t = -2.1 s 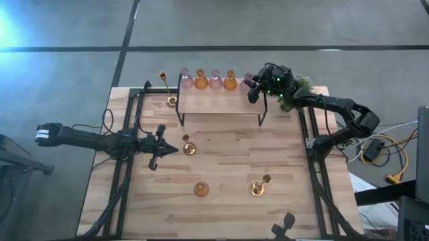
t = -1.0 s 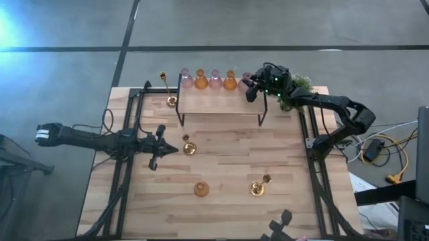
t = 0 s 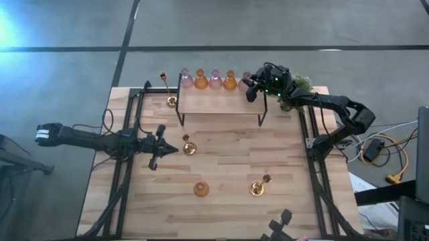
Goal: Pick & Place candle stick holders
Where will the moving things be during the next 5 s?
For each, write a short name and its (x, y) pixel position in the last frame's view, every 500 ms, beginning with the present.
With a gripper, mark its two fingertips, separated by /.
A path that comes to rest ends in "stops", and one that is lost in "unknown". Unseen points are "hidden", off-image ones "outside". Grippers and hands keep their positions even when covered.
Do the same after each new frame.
robot's right gripper: (243, 79)/(245, 76) (242, 79)/(245, 76) (241, 78)/(243, 75) (241, 79)/(244, 76) (241, 79)/(244, 76) (240, 81)/(244, 76) (242, 80)/(247, 74) (254, 72)/(259, 66) (255, 80)/(256, 76) (228, 112)/(228, 112) (236, 129)/(236, 129)

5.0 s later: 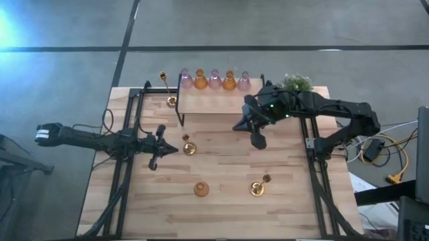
amber glass vase: (201, 189) (201, 189) (201, 189) (201, 189) (201, 189) (201, 189) (201, 189) (201, 189) (202, 188) (208, 185) (216, 174)
robot's left gripper: (178, 150)/(178, 150) (178, 150)/(178, 150) (173, 135)/(173, 136) (176, 138)/(175, 138) (186, 162)/(186, 162) (194, 171)/(194, 171) (198, 182)/(198, 182) (199, 187)/(199, 187) (201, 188)/(201, 188) (209, 183)/(209, 183) (217, 172)/(217, 172)
robot's right gripper: (234, 129)/(234, 129) (251, 110)/(251, 110) (274, 93)/(274, 93) (276, 90)/(276, 90) (273, 95)/(273, 95) stops

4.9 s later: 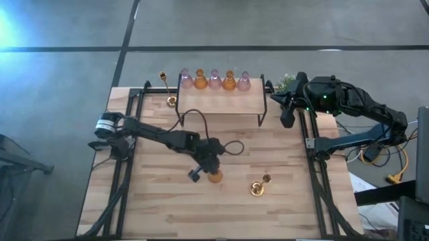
amber glass vase: (215, 175) (219, 171) (222, 168) stops
robot's left gripper: (217, 172)/(217, 172) (223, 169)/(223, 169) (228, 162)/(228, 162) (241, 143)/(241, 143) (174, 114)/(174, 114) (154, 118)/(154, 118) (161, 112)/(161, 112) (160, 111)/(160, 111) (165, 118)/(165, 118) (171, 127)/(171, 127) (172, 127)/(172, 128)
robot's right gripper: (271, 97)/(271, 97) (271, 97)/(271, 97) (271, 97)/(271, 97) (271, 97)/(271, 97) (269, 99)/(269, 99) (249, 122)/(249, 122) (245, 137)/(245, 137) (245, 143)/(245, 143) (245, 147)/(245, 147) (244, 159)/(244, 159) (244, 161)/(243, 160)

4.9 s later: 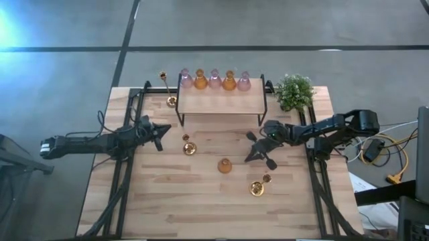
amber glass vase: (225, 165) (225, 165) (225, 165) (225, 166) (227, 168) (229, 156) (232, 136) (235, 112) (240, 102) (244, 99) (249, 96)
robot's right gripper: (245, 162)/(245, 162) (240, 164)/(237, 158) (229, 164)/(224, 155) (225, 171)/(219, 162) (226, 170)/(223, 166) (226, 169)/(223, 165) (228, 146)/(227, 141) (233, 101)/(235, 97) (236, 97)/(239, 93) (241, 94)/(245, 91) (245, 92)/(249, 89)

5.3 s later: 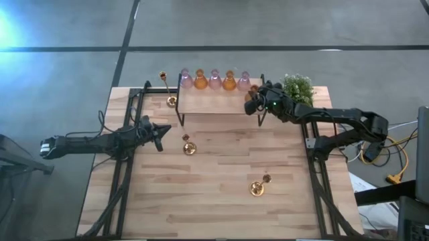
robot's right gripper: (249, 91)/(253, 89) (253, 89)/(257, 87) (255, 87)/(259, 85) (256, 85)/(260, 84) (254, 86)/(260, 83) (252, 86)/(261, 82) (253, 85)/(263, 80) (254, 82)/(265, 76) (249, 84)/(254, 76) (261, 104)/(261, 104) (259, 97)/(259, 97)

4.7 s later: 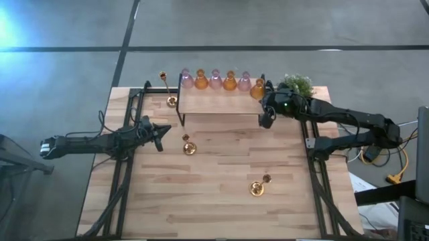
robot's right gripper: (259, 102)/(259, 102) (260, 95)/(260, 95) (256, 92)/(256, 92) (258, 88)/(258, 88) (259, 87)/(259, 87) (258, 87)/(258, 87) (260, 88)/(260, 88) (247, 74)/(247, 74) (238, 105)/(238, 105) (282, 139)/(282, 139) (283, 174)/(283, 174)

